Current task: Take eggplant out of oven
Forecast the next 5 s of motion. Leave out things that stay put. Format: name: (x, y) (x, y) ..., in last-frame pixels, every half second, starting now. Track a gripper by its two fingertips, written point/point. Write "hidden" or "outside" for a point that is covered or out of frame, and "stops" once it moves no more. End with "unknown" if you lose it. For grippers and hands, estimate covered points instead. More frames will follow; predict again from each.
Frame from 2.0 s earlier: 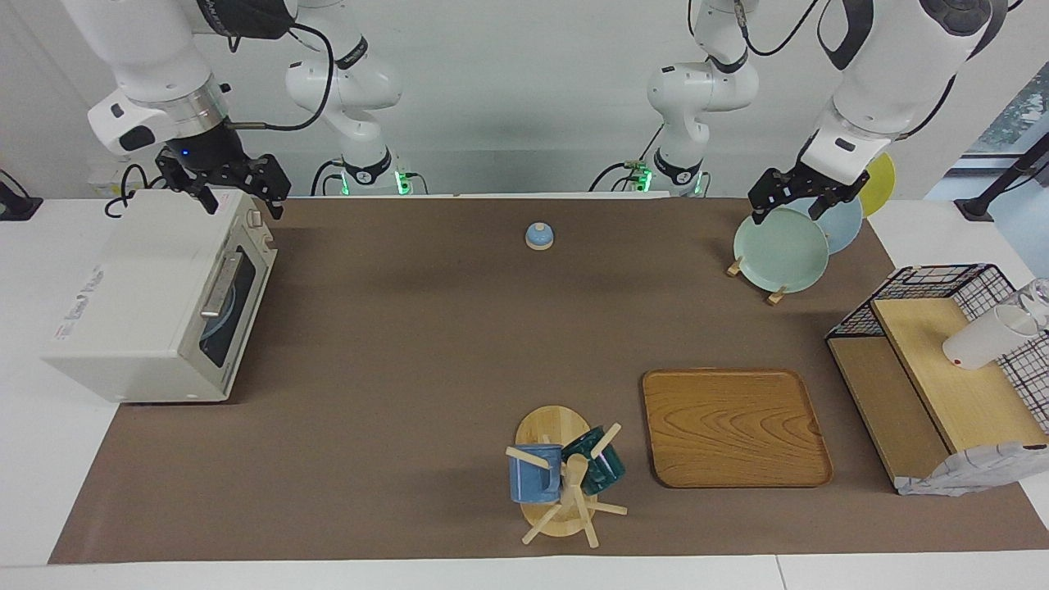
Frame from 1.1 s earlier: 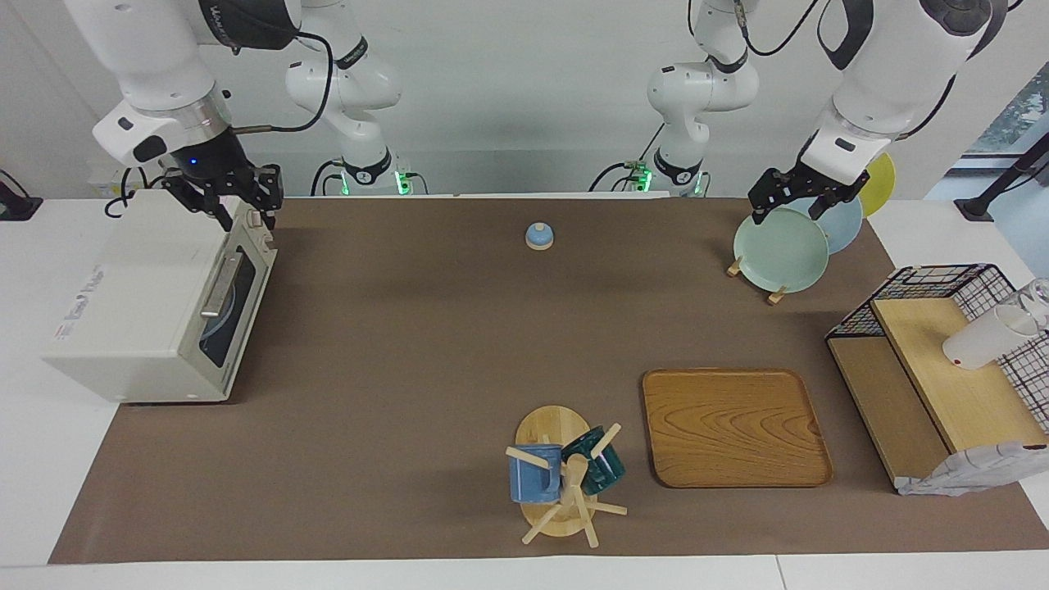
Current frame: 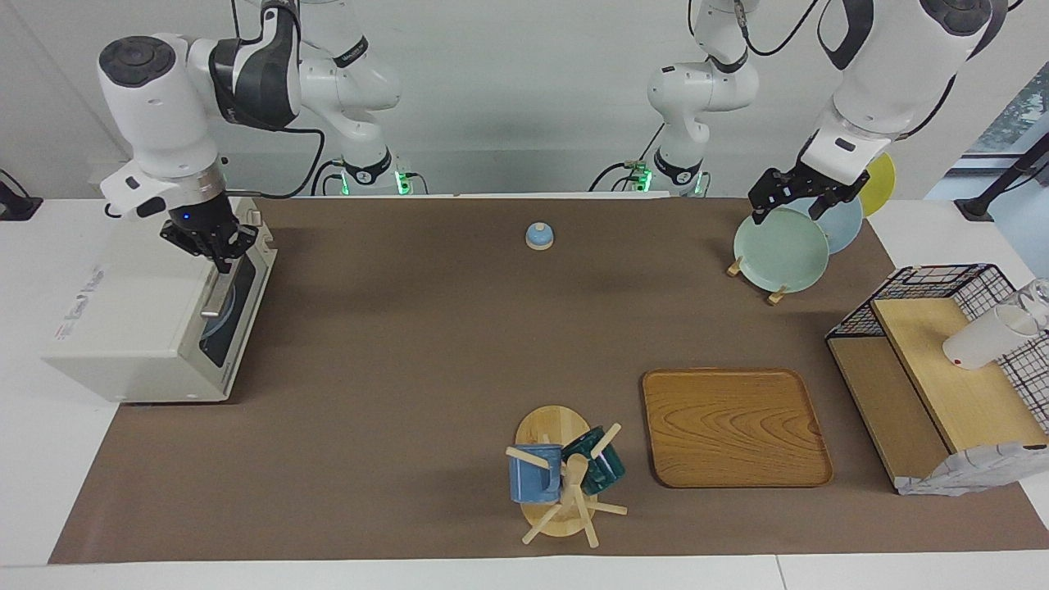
oven door: (231, 313) (231, 313) (231, 313) (231, 313) (236, 313) (255, 315) (275, 321) (287, 331) stops
robot's right gripper: (223, 272)/(224, 272) (225, 283)/(226, 283) (220, 286)/(221, 286) (221, 287)/(222, 287) (233, 289)/(234, 289) (278, 301)/(278, 300) (317, 330)/(318, 330) (332, 349)/(332, 349) (369, 341)/(370, 341) (293, 300)/(319, 303) (270, 310)/(295, 314)

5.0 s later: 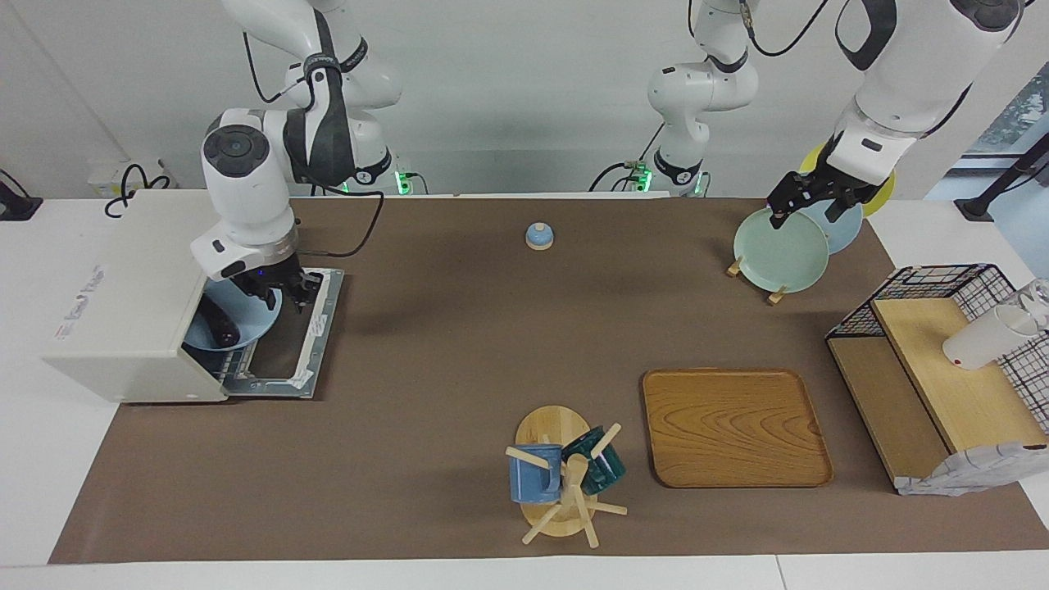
light blue plate: (233, 308) (233, 308) (233, 308) (233, 308) (233, 308) (254, 309) (298, 311) (379, 305) (485, 310) (531, 313) (541, 317)
dark eggplant: (215, 320) (215, 320) (215, 320) (215, 320) (215, 320) (239, 320) (288, 321) (370, 315) (476, 320) (522, 321) (542, 318)
robot's left gripper: (779, 223)/(830, 216) (776, 223)/(828, 216) (774, 225)/(826, 218) (771, 225)/(823, 219) (770, 225)/(822, 219) (770, 226)/(822, 219) (770, 226)/(822, 220) (770, 230)/(822, 224) (765, 231)/(818, 226) stops
robot's right gripper: (269, 311)/(294, 314) (265, 313)/(288, 316) (266, 315)/(289, 317) (267, 315)/(288, 317) (270, 316)/(285, 317) (276, 312)/(278, 312) (350, 301)/(352, 301) (429, 299)/(430, 299) (527, 306)/(528, 306) (569, 306)/(570, 306) (582, 309)/(588, 308)

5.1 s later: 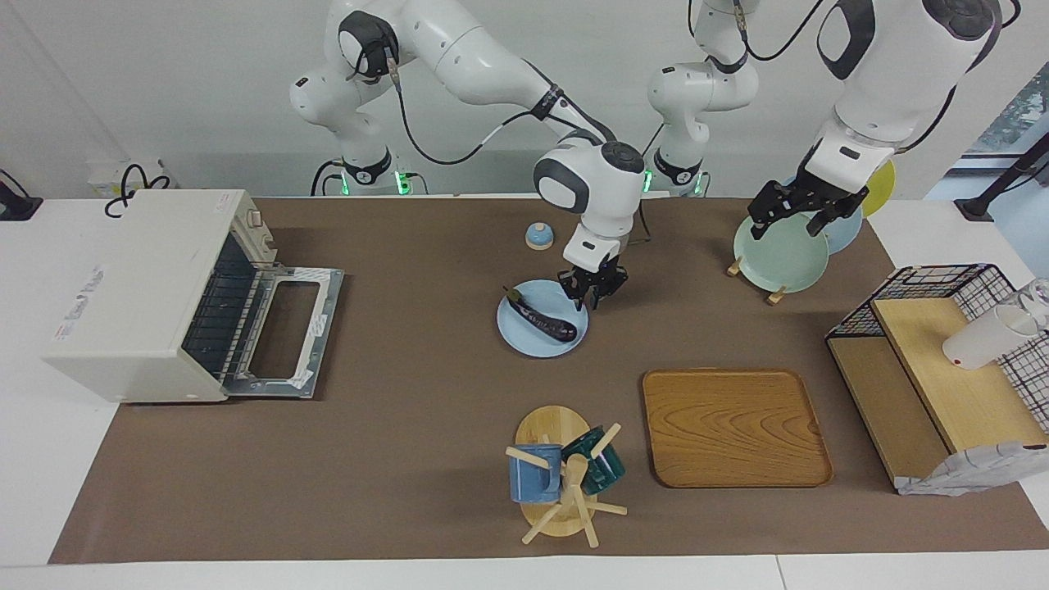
oven door: (287, 331) (287, 331) (287, 331) (287, 331) (287, 331) (287, 331) (286, 329) (279, 324) (258, 317) (233, 313) (231, 313)
dark eggplant: (544, 318) (540, 319) (533, 323) (533, 323) (533, 323) (533, 323) (534, 323) (539, 325) (603, 343) (713, 377) (734, 406)
robot's left gripper: (759, 235)/(811, 231) (748, 246)/(796, 240) (665, 285)/(708, 271) (570, 325)/(610, 312) (524, 344)/(563, 332) (529, 347)/(559, 337) (529, 342)/(547, 337) (541, 345)/(558, 339) (626, 370)/(644, 365) (713, 393)/(732, 390) (733, 422)/(753, 421)
robot's right gripper: (579, 310)/(591, 309) (535, 318)/(559, 317) (423, 335)/(440, 336) (359, 342)/(360, 342) (348, 345)/(349, 345) (338, 345)/(338, 345) (331, 340)/(331, 340) (312, 318)/(312, 318) (250, 291)/(251, 291) (229, 273)/(229, 273) (245, 251)/(274, 252)

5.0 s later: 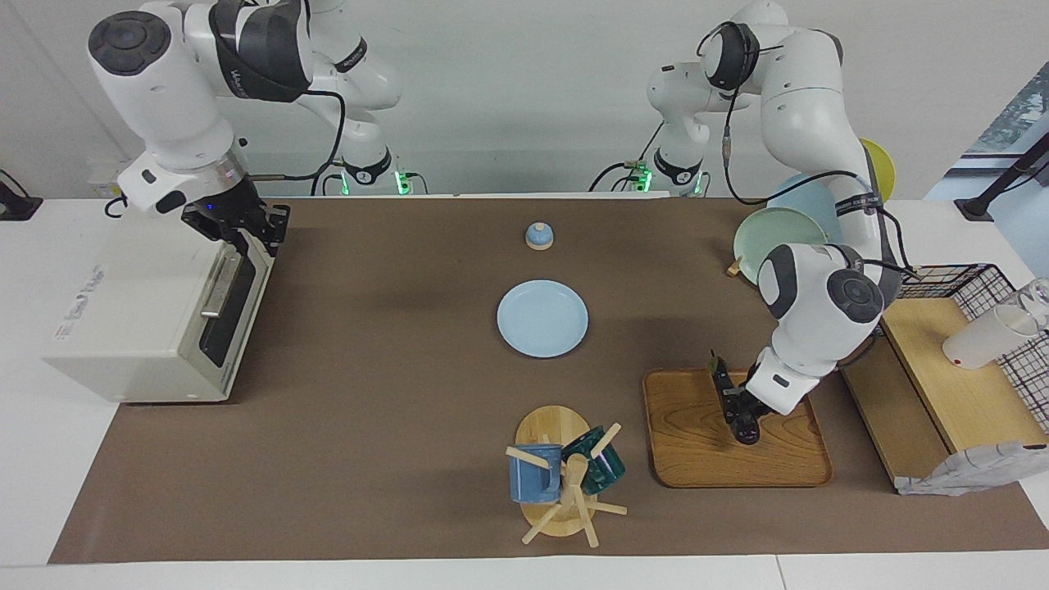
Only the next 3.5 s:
robot's left gripper: (733, 419)/(752, 419) (729, 426)/(749, 426) (717, 419)/(764, 418) (737, 376)/(787, 374) (762, 308)/(815, 304) (765, 243)/(818, 239) (763, 238)/(816, 233) (754, 209)/(806, 202)
robot's right gripper: (246, 251)/(270, 252) (225, 246)/(286, 244) stops

